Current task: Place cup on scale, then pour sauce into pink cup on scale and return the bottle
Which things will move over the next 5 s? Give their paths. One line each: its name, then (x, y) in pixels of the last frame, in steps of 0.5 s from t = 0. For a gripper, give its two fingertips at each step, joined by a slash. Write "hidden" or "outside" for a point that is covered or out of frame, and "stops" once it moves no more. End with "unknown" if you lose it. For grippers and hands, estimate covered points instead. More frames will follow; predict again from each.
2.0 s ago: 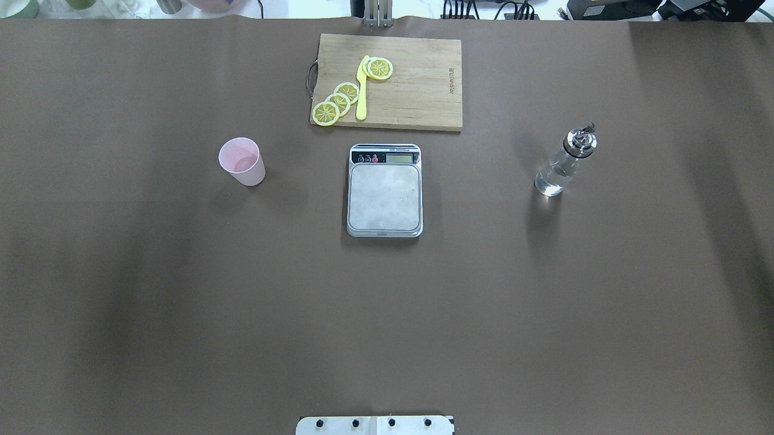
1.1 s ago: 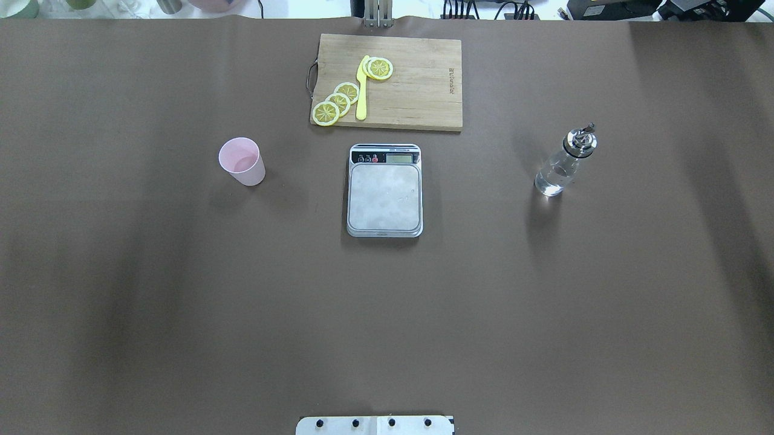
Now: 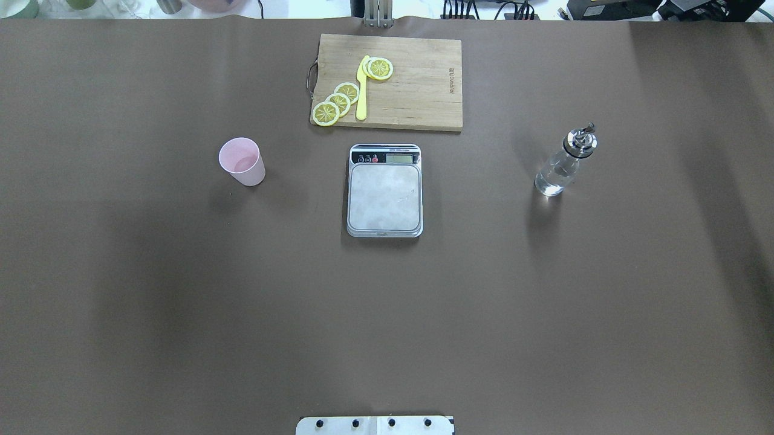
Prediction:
pink plastic cup: (242, 161) (242, 161) (242, 161) (242, 161) (242, 161) (267, 155) (301, 147) (336, 139) (360, 155) (380, 172) (379, 173)
robot's left gripper: outside (80, 102)/(133, 105) (173, 148)/(221, 145) (196, 156)/(239, 152) (203, 158)/(238, 155) (215, 158)/(236, 156) (240, 148)/(242, 147) (305, 140)/(306, 139) (361, 162)/(362, 161) (361, 175)/(362, 174) (336, 167)/(367, 156)
robot's right gripper: outside outside outside outside outside outside outside outside outside outside (744, 51)/outside

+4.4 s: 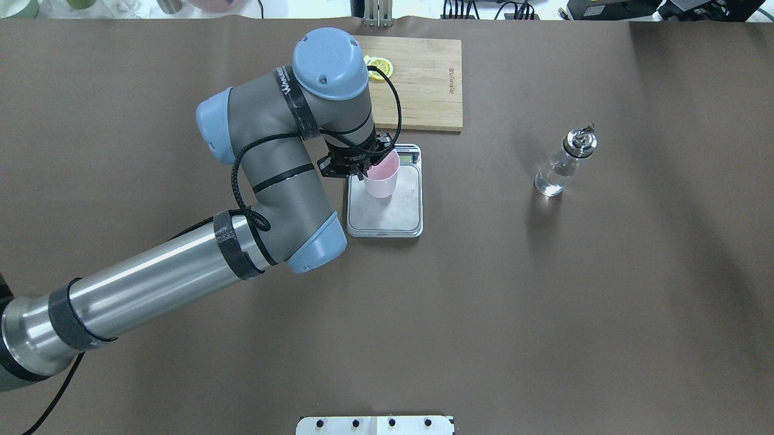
glass sauce bottle with metal spout: (565, 162) (565, 162) (565, 162) (565, 162) (565, 162) (565, 162) (565, 162) (565, 162) (565, 162) (559, 149) (550, 130)
robot's left gripper: (361, 174)/(362, 173) (346, 171)/(371, 162) (242, 137)/(292, 122) (165, 109)/(218, 100) (114, 103)/(168, 100) stops
robot's right gripper: outside (752, 56)/outside (709, 70)/(764, 56) (649, 138)/(699, 127) (603, 173)/(650, 163) (569, 182)/(614, 175) (550, 179)/(594, 173) (542, 174)/(586, 168) (540, 174)/(584, 168) (543, 166)/(575, 162) (538, 144)/(569, 137)

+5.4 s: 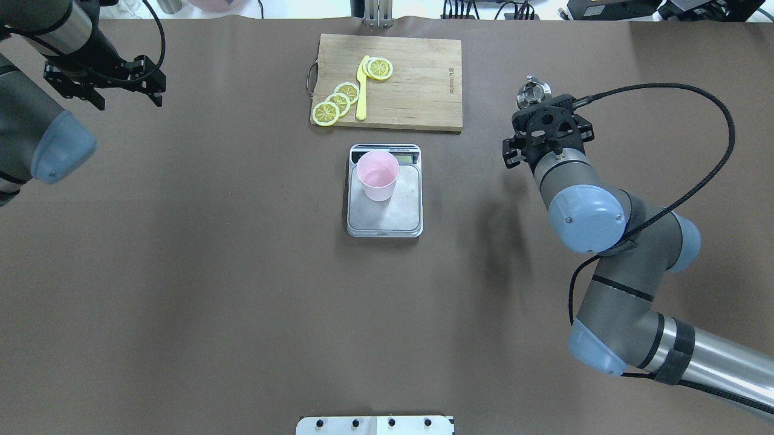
glass sauce bottle with metal spout: (530, 117) (497, 120) (486, 122) (477, 120) (468, 118) (464, 117) (470, 117) (490, 115) (510, 114) (540, 126) (570, 138)
robot's left gripper: (104, 104)/(157, 102) (80, 98)/(134, 98) (75, 102)/(129, 102) (70, 103)/(123, 103) (62, 103)/(114, 104) (60, 101)/(112, 102) (61, 100)/(112, 101) (63, 96)/(114, 96) (64, 89)/(116, 89) stops
robot's right gripper: (517, 129)/(550, 116) (495, 132)/(522, 110) (491, 133)/(503, 107) (477, 128)/(482, 103) (470, 124)/(471, 102) (472, 120)/(472, 100) (470, 126)/(475, 105) (462, 132)/(481, 109) (504, 124)/(535, 105) (538, 133)/(570, 120) (557, 149)/(586, 137)

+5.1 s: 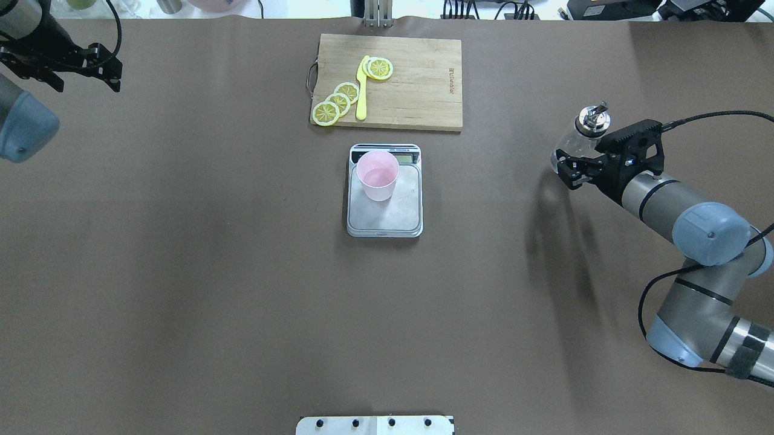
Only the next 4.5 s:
robot's left gripper: (63, 86)/(116, 87) (62, 87)/(115, 88) (61, 88)/(114, 89) (60, 88)/(113, 89) (59, 90)/(112, 91) (37, 87)/(90, 90) outside/(9, 78) outside outside outside
robot's right gripper: (558, 151)/(587, 140) (560, 158)/(588, 147) (565, 154)/(599, 140) (567, 157)/(605, 145) (582, 193)/(619, 182) (622, 177)/(667, 163) (713, 145)/(758, 134) outside outside outside

